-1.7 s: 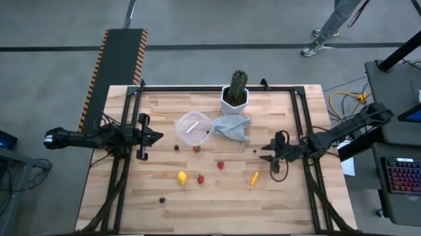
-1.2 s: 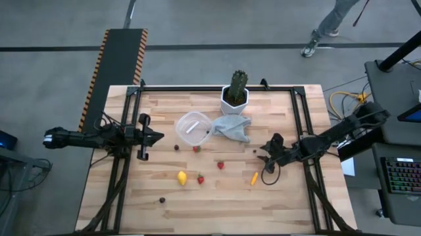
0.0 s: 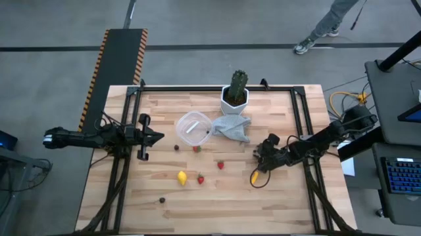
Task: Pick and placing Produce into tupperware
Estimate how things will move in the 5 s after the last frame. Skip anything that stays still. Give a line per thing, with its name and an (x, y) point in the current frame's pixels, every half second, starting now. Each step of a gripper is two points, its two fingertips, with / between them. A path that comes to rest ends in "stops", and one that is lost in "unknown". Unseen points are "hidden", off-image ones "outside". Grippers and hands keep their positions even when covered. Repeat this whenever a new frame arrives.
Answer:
small dark blueberry: (255, 151) (255, 151) (255, 151) (255, 151) (255, 151) (255, 151) (255, 151) (255, 151) (254, 150) (249, 148) (239, 146)
robot's right gripper: (253, 154)/(256, 147) (253, 154)/(255, 149) (254, 153)/(254, 151) (254, 152)/(254, 151) (253, 153)/(255, 149) (253, 152)/(255, 147) (253, 151)/(255, 147) (254, 151)/(255, 148) (254, 150)/(254, 149) (249, 149)/(250, 148) (238, 146)/(238, 145)

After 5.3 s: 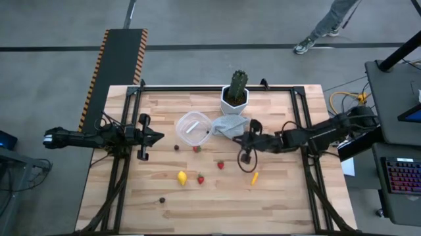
small dark blueberry: (234, 139) (221, 133) hidden hidden hidden hidden hidden hidden hidden hidden (209, 129)
robot's right gripper: (233, 139)/(233, 138) (216, 133)/(217, 132) (203, 129)/(203, 128) (205, 127)/(205, 126) (207, 128)/(207, 127) (207, 128)/(207, 125) (207, 129)/(207, 125) (206, 130)/(207, 124) (206, 130)/(207, 123) (206, 129)/(207, 122) (222, 143)/(222, 134)

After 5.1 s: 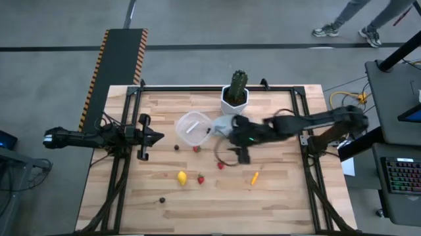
robot's right gripper: (228, 148)/(228, 138) (255, 166)/(253, 156) (260, 176)/(256, 168) (260, 181)/(256, 173) (257, 183)/(253, 176) (256, 183)/(253, 176) (255, 181)/(253, 177) (253, 179)/(253, 178) (251, 176)/(250, 176) (241, 169)/(241, 169) (225, 161)/(225, 161)

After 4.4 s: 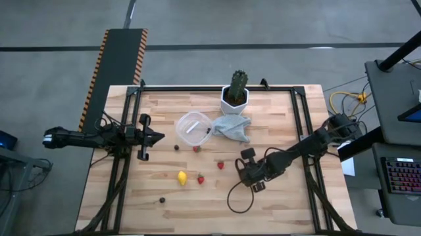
orange baby carrot: hidden hidden (213, 149) (207, 132) (199, 123) (198, 122) (201, 124) (201, 125) (199, 128) stops
robot's right gripper: (244, 171)/(244, 170) (229, 163)/(229, 163) (213, 149)/(213, 148) (206, 131)/(205, 131) (197, 122)/(196, 122) (197, 124)/(197, 123) (200, 125)/(200, 125) (201, 125)/(201, 124) (201, 125)/(201, 123) (200, 126)/(200, 124) (213, 141)/(213, 138)

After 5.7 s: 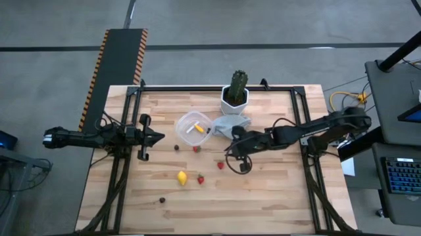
robot's right gripper: (225, 154)/(225, 151) (222, 159)/(221, 156) (220, 161)/(220, 156) (220, 161)/(219, 156) (220, 161)/(219, 157) (220, 160)/(220, 158) stops

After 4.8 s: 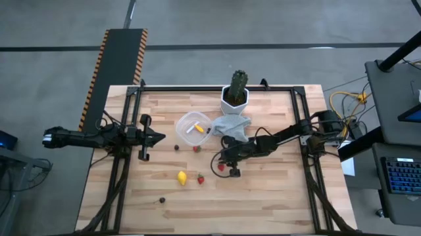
red strawberry: (221, 167) (221, 166) (221, 165) (212, 152) (203, 140) (200, 130) (203, 127) (204, 127) (204, 127) (205, 128) hidden
robot's right gripper: (219, 162)/(219, 161) (219, 162)/(219, 161) (219, 161)/(218, 161) (210, 155)/(210, 155) (202, 137)/(202, 137) (199, 126)/(199, 126) (201, 123)/(201, 123) (202, 123)/(202, 123) (202, 124)/(202, 123) (202, 125)/(202, 122) (198, 133)/(198, 130)

